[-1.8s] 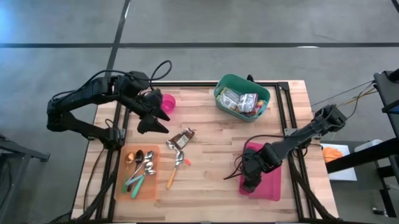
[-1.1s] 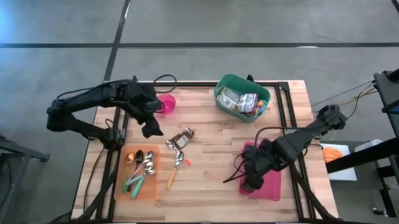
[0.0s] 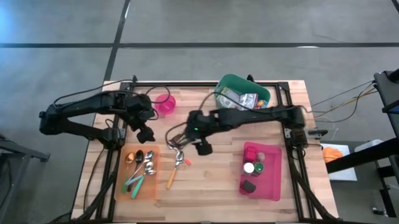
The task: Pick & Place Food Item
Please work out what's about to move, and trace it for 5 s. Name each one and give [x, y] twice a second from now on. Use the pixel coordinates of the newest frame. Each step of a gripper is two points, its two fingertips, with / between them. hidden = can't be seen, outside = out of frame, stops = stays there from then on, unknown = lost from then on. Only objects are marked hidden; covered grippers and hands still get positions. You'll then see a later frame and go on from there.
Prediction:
brown snack packet: [181, 139] [181, 139] [181, 139] [181, 139] [183, 137] [182, 126] [177, 111] [175, 108] [174, 108] [174, 116] [171, 128]
robot's left gripper: [148, 130]/[154, 140] [142, 133]/[148, 143] [139, 133]/[145, 143] [140, 133]/[145, 144] [140, 133]/[145, 144] [148, 124]/[155, 135] [167, 114]/[170, 122] [177, 110]/[178, 117] [179, 110]/[179, 111] [176, 113]/[176, 113] [170, 129]/[170, 129]
robot's right gripper: [193, 144]/[190, 130] [185, 141]/[181, 129] [190, 136]/[186, 126] [190, 138]/[187, 129] [193, 136]/[193, 135] [192, 132]/[193, 130] [189, 117]/[190, 115] [180, 117]/[181, 115] [179, 118]/[180, 116] [176, 124]/[178, 119] [176, 134]/[179, 121]

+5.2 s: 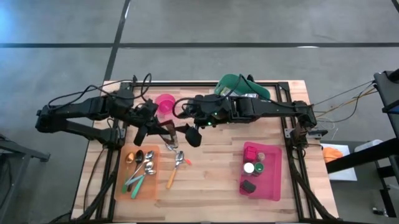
brown snack packet: [170, 133] [176, 136] [183, 138] [184, 138] [184, 137] [185, 138] [183, 135] [203, 129] [222, 133] [242, 136] [259, 139]
robot's left gripper: [169, 132]/[169, 132] [174, 136]/[174, 136] [183, 137]/[183, 137] [185, 137]/[185, 137] [185, 137]/[185, 137] [184, 138]/[184, 138] [183, 134]/[181, 145] [174, 132]/[173, 144] [169, 125]/[168, 137] stops
robot's right gripper: [175, 129]/[179, 117] [178, 128]/[181, 116] [185, 129]/[187, 117] [186, 138]/[188, 127] [185, 133]/[185, 131] [186, 132]/[186, 132] [186, 131]/[186, 131] [206, 128]/[206, 128] [232, 132]/[232, 132] [242, 137]/[242, 137] [260, 142]/[260, 142]

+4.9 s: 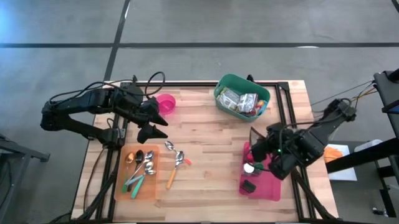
brown snack packet: [257, 138] [266, 141] [265, 146] [264, 146] [263, 146] [265, 146] [268, 147] [268, 149] [266, 151] [266, 155] [267, 156]
robot's right gripper: [257, 140]/[257, 140] [267, 142]/[267, 142] [265, 147]/[265, 147] [263, 145]/[263, 145] [263, 145]/[263, 145] [267, 144]/[267, 144] [270, 146]/[270, 146] [268, 147]/[268, 147] [266, 150]/[266, 150] [266, 152]/[266, 152] [264, 155]/[269, 152]

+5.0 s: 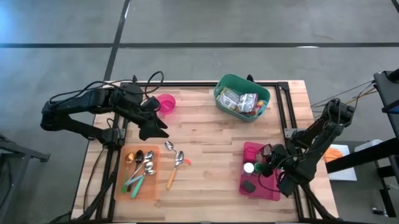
robot's right gripper: [264, 155]/[269, 152] [259, 152]/[265, 148] [257, 148]/[261, 144] [256, 140]/[257, 139] [255, 146]/[256, 144] [262, 172]/[264, 168] [270, 180]/[269, 171] [269, 180]/[268, 171] [270, 179]/[270, 171] [271, 179]/[272, 171] [273, 181]/[273, 173]

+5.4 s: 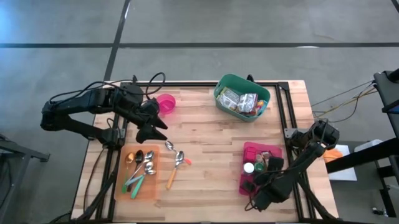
robot's left gripper: [167, 128]/[166, 139] [167, 129]/[167, 139] [166, 132]/[167, 139] [167, 130]/[168, 138] [174, 119]/[173, 130] [173, 121]/[171, 133] stops
robot's right gripper: [272, 179]/[273, 171] [260, 185]/[267, 181] [260, 189]/[267, 183] [269, 192]/[270, 183] [271, 188]/[272, 180] [270, 190]/[270, 180] [275, 185]/[275, 169] [275, 182]/[276, 166] [275, 177]/[276, 165] [275, 173]/[275, 171] [271, 177]/[271, 177]

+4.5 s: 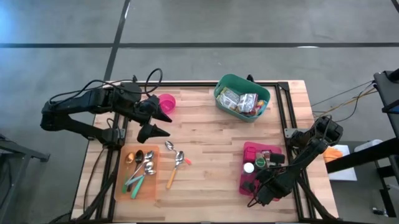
brown snack packet: [268, 161] [270, 167] hidden hidden [260, 182] [258, 182] stops
robot's right gripper: [275, 173]/[275, 171] [271, 177]/[271, 177] [270, 187]/[270, 186] [265, 183]/[265, 183] [264, 183]/[264, 183] [261, 195]/[263, 190] [254, 192]/[258, 181] [256, 193]/[259, 182] [256, 192]/[258, 183] [258, 187]/[258, 187] [258, 188]/[258, 188]

